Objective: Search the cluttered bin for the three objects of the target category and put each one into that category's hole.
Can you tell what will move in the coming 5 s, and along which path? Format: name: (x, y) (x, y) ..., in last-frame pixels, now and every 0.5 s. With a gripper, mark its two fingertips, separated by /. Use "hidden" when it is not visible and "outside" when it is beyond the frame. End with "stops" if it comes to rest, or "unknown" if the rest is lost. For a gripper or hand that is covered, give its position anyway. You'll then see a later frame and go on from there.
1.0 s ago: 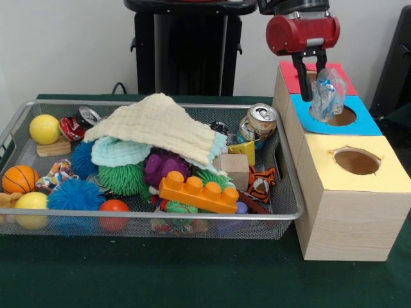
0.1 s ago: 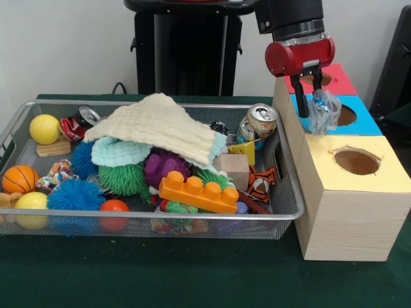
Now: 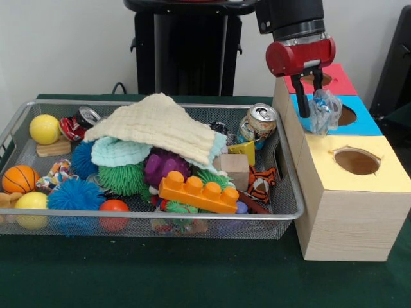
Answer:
crushed clear plastic bottle: (324, 112) (330, 107) (338, 104) (340, 104) (343, 104) (352, 103) (339, 102) (335, 100) hidden hidden hidden
gripper: (316, 112)/(309, 114) (320, 108)/(314, 110) (329, 104)/(323, 106) (328, 105)/(322, 108) (334, 103)/(328, 106) (342, 102)/(336, 105) (330, 100)/(325, 102) (323, 99)/(317, 101) (324, 97)/(309, 103) (324, 97)/(309, 103) (318, 88)/(301, 93)

